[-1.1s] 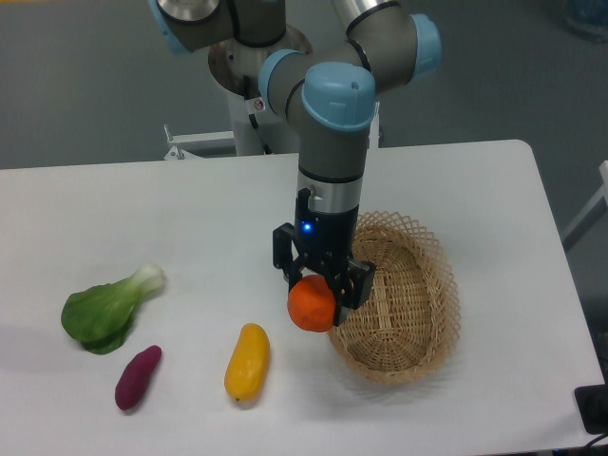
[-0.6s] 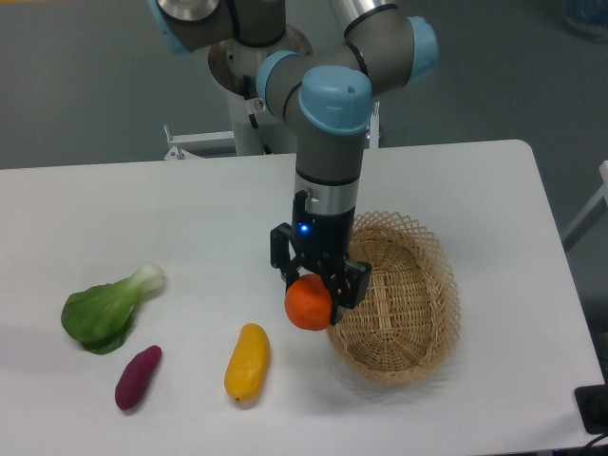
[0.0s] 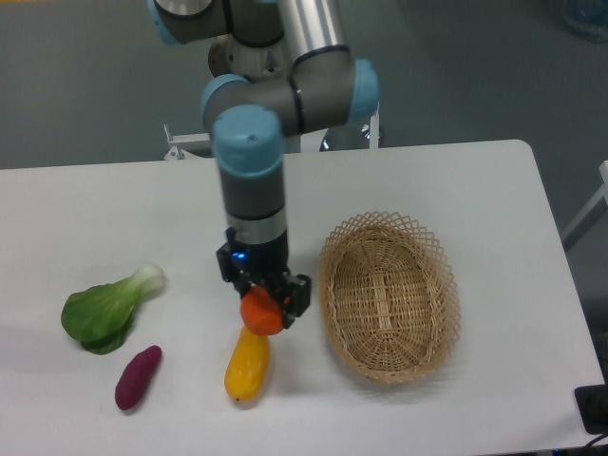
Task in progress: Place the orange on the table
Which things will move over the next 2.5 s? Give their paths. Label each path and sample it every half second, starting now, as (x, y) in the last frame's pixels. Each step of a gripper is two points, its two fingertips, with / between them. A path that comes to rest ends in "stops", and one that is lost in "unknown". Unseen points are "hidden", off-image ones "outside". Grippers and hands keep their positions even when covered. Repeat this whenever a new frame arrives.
orange: (262, 311) (231, 307) (217, 306) stops
gripper: (289, 324)/(251, 305) (251, 319)/(223, 294) (233, 320)/(209, 293) (230, 318)/(206, 291) (232, 321)/(202, 288) (247, 326)/(214, 294)

